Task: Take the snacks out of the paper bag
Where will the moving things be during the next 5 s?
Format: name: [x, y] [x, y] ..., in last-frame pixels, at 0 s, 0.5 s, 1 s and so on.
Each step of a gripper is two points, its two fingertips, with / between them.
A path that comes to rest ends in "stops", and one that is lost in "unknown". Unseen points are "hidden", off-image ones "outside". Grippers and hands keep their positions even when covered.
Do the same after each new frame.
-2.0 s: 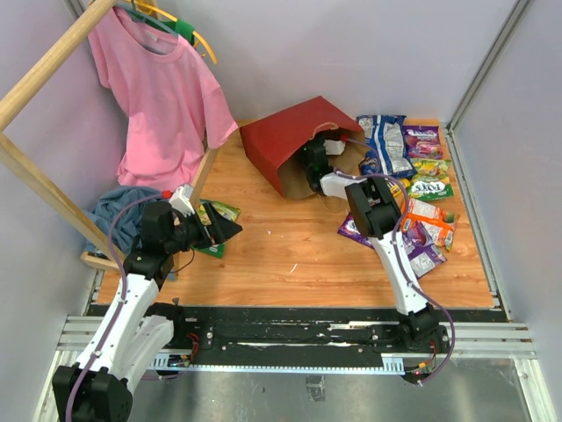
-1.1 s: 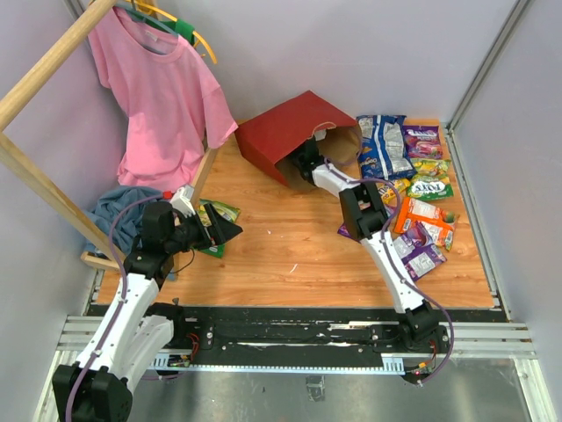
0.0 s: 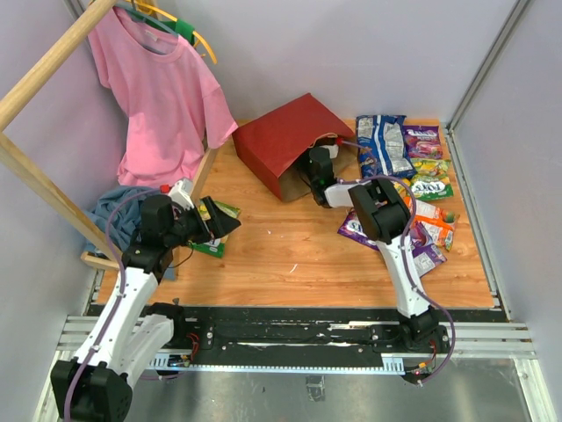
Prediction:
red paper bag: [294, 147] [294, 147] [294, 147] [294, 148] [294, 149] [292, 155] [283, 158] [281, 160] [281, 160] [280, 160] [279, 165]
robot's left gripper: [219, 227]/[239, 221] [257, 188]/[288, 195] [283, 140]/[313, 154] [323, 138]/[342, 156] [334, 145]/[334, 145] [334, 147]/[334, 147] [332, 173]/[332, 173] [313, 167]/[314, 167] [277, 148]/[278, 148] [280, 147]/[281, 147] [301, 155]/[302, 155]
robot's right gripper: [284, 144]/[284, 144] [283, 150]/[285, 164] [286, 150]/[287, 169] [288, 149]/[287, 166] [289, 146]/[288, 164] [275, 149]/[278, 169] [260, 140]/[262, 157] [260, 151]/[261, 151] [276, 157]/[276, 158] [272, 150]/[276, 160] [264, 148]/[277, 160]

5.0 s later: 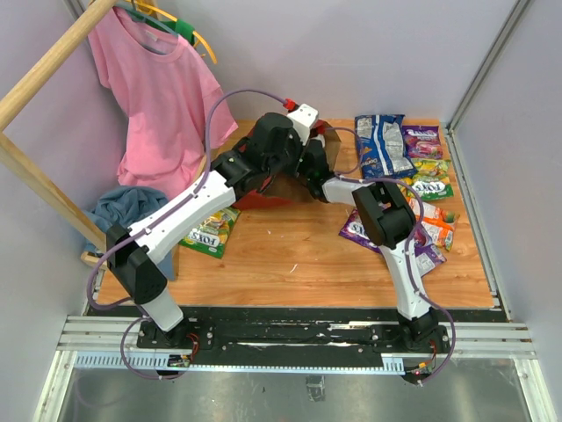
red paper bag: [279, 165] [281, 168] [276, 166] [268, 164] [273, 170] [270, 168] [270, 170] [273, 176] [277, 175] stops
robot's left gripper: [301, 155]/[301, 155] [306, 142]/[306, 142] [321, 145]/[321, 145] [314, 155]/[314, 155] [285, 146]/[285, 146] [279, 144]/[279, 145] [304, 138]/[304, 139] [322, 180]/[322, 180] [312, 149]/[312, 150] [310, 162]/[310, 162] [309, 160]/[309, 160]
robot's right gripper: [265, 146]/[276, 159] [250, 172]/[268, 180] [244, 171]/[263, 178] [238, 175]/[241, 177] [254, 186]/[254, 186] [262, 180]/[263, 180] [272, 197]/[278, 199] [252, 192]/[269, 194] [236, 168]/[260, 169] [284, 168]/[306, 171] [265, 167]/[285, 166]

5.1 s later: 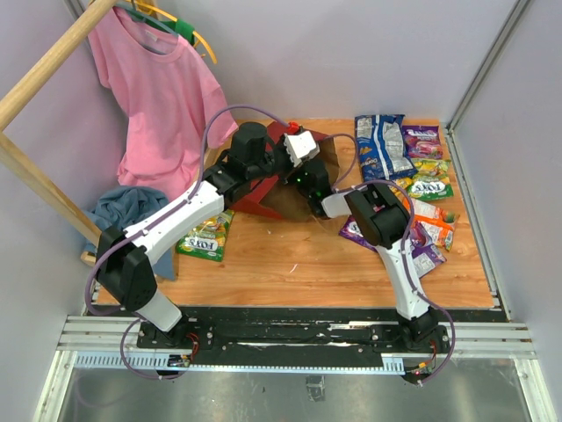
red paper bag: [278, 172] [271, 171] [267, 178] [267, 180] [267, 179] [271, 175] [281, 168] [285, 167] [285, 171] stops
green Fox's candy packet: [205, 234] [205, 237] [204, 250] stops
robot's left gripper: [309, 160]/[309, 160] [307, 157]/[307, 157] [305, 155]/[305, 155] [294, 141]/[294, 142] [287, 115]/[287, 115] [315, 114]/[315, 114] [332, 133]/[332, 133] [297, 140]/[297, 140] [295, 145]/[296, 145] [293, 152]/[293, 152] [293, 152]/[293, 152]
robot's right gripper: [262, 166]/[282, 166] [255, 166]/[273, 169] [258, 180]/[259, 180] [270, 183]/[271, 183] [296, 166]/[296, 167] [302, 180]/[302, 180] [270, 198]/[270, 198] [254, 209]/[277, 208] [280, 205]/[299, 211] [287, 210]/[312, 211] [270, 220]/[291, 229]

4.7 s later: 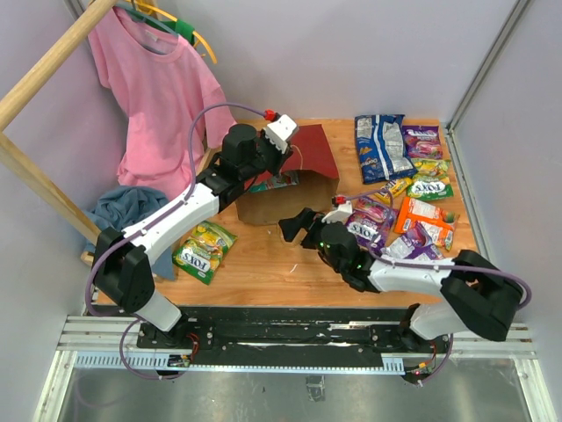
red paper bag: [285, 173] [284, 173] [284, 174] [283, 174] [281, 174] [279, 171] [278, 169] stops
teal Fox's candy packet: [274, 177] [274, 178] [274, 178] [273, 178] [272, 177] [268, 175] [265, 173] hidden hidden [267, 191] [293, 228]
robot's left gripper: [293, 151]/[293, 151] [292, 155]/[292, 155] [288, 156]/[289, 156] [286, 155]/[286, 155] [285, 154]/[285, 155] [288, 158]/[288, 158] [290, 158]/[290, 158] [294, 159]/[294, 159] [292, 160]/[292, 160] [283, 150]/[283, 150] [281, 151]/[281, 152]
robot's right gripper: [280, 220]/[304, 224] [266, 219]/[285, 231] [272, 201]/[285, 216] [265, 191]/[275, 206] [265, 186]/[274, 201] [262, 176]/[267, 193] [270, 171]/[272, 188] [274, 164]/[276, 175] [276, 170]/[276, 171] [278, 180]/[278, 181] [311, 219]/[312, 220]

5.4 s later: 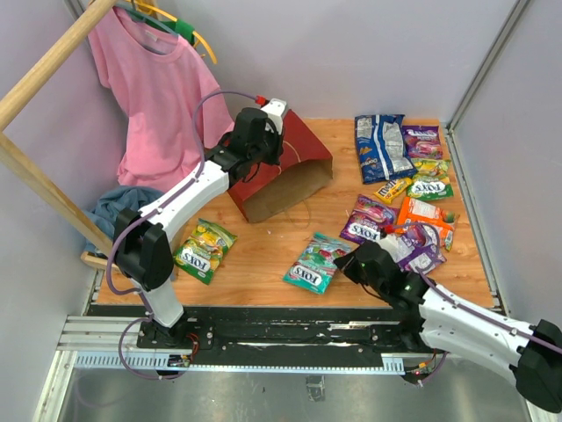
teal Fox's candy packet: [317, 263] [288, 262] [260, 262] [246, 254] stops
robot's left gripper: [282, 149]/[282, 149] [282, 149]/[283, 149] [281, 149]/[281, 149] [280, 149]/[280, 149] [277, 147]/[277, 147] [276, 146]/[276, 146] [275, 148]/[276, 148] [275, 148]/[275, 148] [274, 147]/[274, 147] [273, 135]/[273, 135] [272, 117]/[272, 117]
robot's right gripper: [336, 259]/[336, 260] [308, 257]/[309, 258] [274, 256]/[275, 256] [259, 243]/[259, 243] [252, 245]/[271, 248] [298, 228]/[317, 228] [311, 217]/[318, 217] [301, 212]/[306, 211] [306, 211]/[306, 211] [317, 184]/[317, 184] [314, 154]/[315, 154]

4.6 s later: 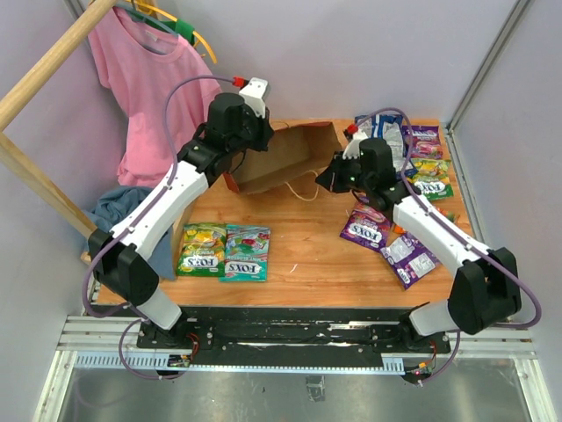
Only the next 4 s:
red paper bag: [281, 158] [279, 157] [277, 156] [276, 152] [279, 144] stops
robot's left gripper: [272, 131]/[273, 131] [271, 116]/[271, 116] [266, 114]/[266, 114] [270, 101]/[271, 101] [270, 91]/[270, 91] [257, 85]/[285, 87] [231, 79]/[265, 85] [213, 138]/[245, 145] [212, 199]/[239, 198]
robot's right gripper: [317, 179]/[317, 179] [312, 150]/[313, 150] [312, 137]/[313, 137] [311, 120]/[311, 120] [315, 111]/[315, 111] [312, 97]/[329, 102] [330, 85]/[353, 88] [355, 152]/[383, 154] [364, 220]/[392, 226]

